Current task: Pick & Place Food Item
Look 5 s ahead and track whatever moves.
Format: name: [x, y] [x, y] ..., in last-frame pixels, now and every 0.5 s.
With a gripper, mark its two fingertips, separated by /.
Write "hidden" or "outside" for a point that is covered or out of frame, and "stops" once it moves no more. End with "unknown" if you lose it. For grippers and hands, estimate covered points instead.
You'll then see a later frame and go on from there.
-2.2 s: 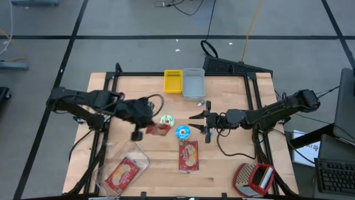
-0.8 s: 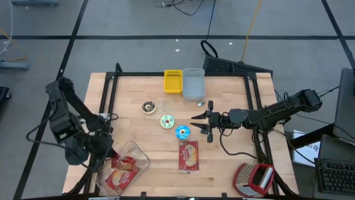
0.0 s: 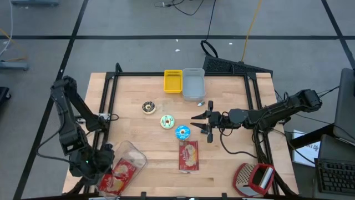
red snack packet: [112, 182] [115, 180] [115, 179] [116, 178] [116, 178] [117, 177] [119, 176] [121, 175] stops
robot's left gripper: [112, 174]/[112, 174] [114, 172]/[114, 173] [114, 171]/[113, 172] [112, 173]/[112, 173] [115, 171]/[114, 173] [118, 168]/[117, 171] [122, 165]/[121, 168] [126, 161]/[124, 164] [124, 145]/[123, 148] [124, 120]/[123, 123] [122, 119]/[121, 122]
robot's right gripper: [191, 122]/[191, 118] [191, 123]/[191, 119] [191, 123]/[191, 119] [191, 123]/[191, 119] [191, 123]/[191, 119] [191, 123]/[191, 119] [191, 123]/[191, 119] [191, 123]/[191, 119] [191, 123]/[191, 119] [191, 123]/[191, 119] [187, 145]/[186, 141]

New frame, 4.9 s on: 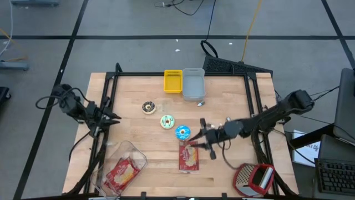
red snack packet: [189, 156] [189, 156] [189, 156] [189, 154] [189, 152] [190, 149] [192, 147] [188, 153] [184, 155] [179, 154] [180, 155]
robot's left gripper: [122, 119]/[121, 122] [128, 119]/[127, 122] [129, 111]/[129, 114] stops
robot's right gripper: [189, 145]/[188, 140] [184, 156]/[183, 147] [190, 153]/[191, 145] [193, 158]/[194, 150] [197, 167]/[198, 160] [201, 154]/[203, 149] [205, 150]/[206, 147] [197, 153]/[197, 153] [189, 162]/[189, 162] [181, 148]/[181, 148] [182, 159]/[180, 155]

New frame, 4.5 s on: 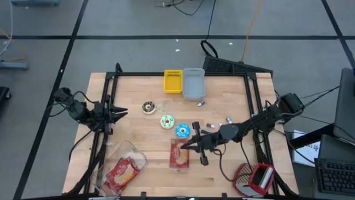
red snack packet: [179, 154] [180, 155] [182, 156] [183, 157] [183, 157] [183, 154] [177, 174] [175, 182] [174, 178] [170, 171] [167, 164]
robot's right gripper: [181, 148]/[181, 148] [182, 159]/[180, 155] [189, 163]/[185, 154] [188, 168]/[183, 160] [186, 164]/[186, 164] [185, 161]/[185, 161] [180, 165]/[180, 165] [180, 168]/[179, 167] [186, 174]/[183, 164] [178, 173]/[175, 166] [176, 165]/[176, 165]

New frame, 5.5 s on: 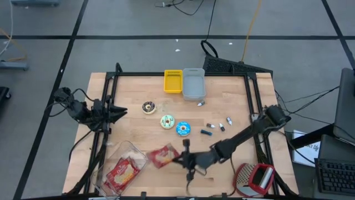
red snack packet: [163, 156] [170, 139] [173, 131] [171, 130] [171, 131] [171, 131] [171, 131] [172, 132] [165, 133] [150, 135] [137, 140]
robot's left gripper: [128, 110]/[127, 112] [128, 105]/[128, 108] [151, 113]/[152, 122] [164, 122]/[163, 133] [171, 130]/[169, 141] [172, 128]/[170, 139] [171, 131]/[170, 136] [171, 130]/[171, 130] [158, 126]/[158, 126] [142, 132]/[142, 132] [134, 144]/[134, 144]
robot's right gripper: [171, 160]/[171, 160] [183, 138]/[183, 138] [181, 136]/[181, 136] [181, 134]/[181, 134] [181, 135]/[181, 134] [181, 135]/[181, 135] [181, 135]/[181, 135] [181, 134]/[181, 134] [182, 140]/[181, 135] stops

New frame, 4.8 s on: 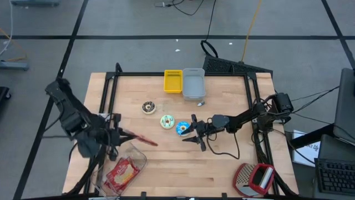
red snack packet: [141, 138] [132, 143] [126, 147] [123, 149] [123, 150] [120, 164] [120, 167] [121, 167] [123, 167] [124, 166] [125, 166]
robot's left gripper: [136, 137]/[136, 137] [129, 147]/[129, 147] [122, 154]/[122, 154] [120, 155]/[120, 155] [119, 156]/[119, 156] [118, 160]/[118, 160] [120, 160]/[120, 160] [123, 162]/[123, 162] [126, 164]/[126, 164] [129, 161]/[129, 161] [127, 165]/[127, 165]

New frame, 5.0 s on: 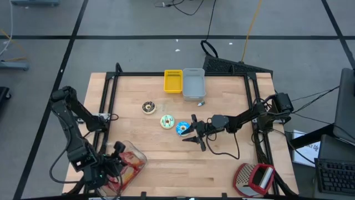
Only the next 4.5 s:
robot's left gripper: [127, 165]/[127, 165] [127, 164]/[126, 165] [124, 162]/[123, 164] [129, 154]/[129, 155] [127, 131]/[126, 133] [137, 135]/[137, 137] [135, 116]/[135, 117] [137, 114]/[137, 115] [141, 115]/[141, 116] [141, 111]/[141, 112]

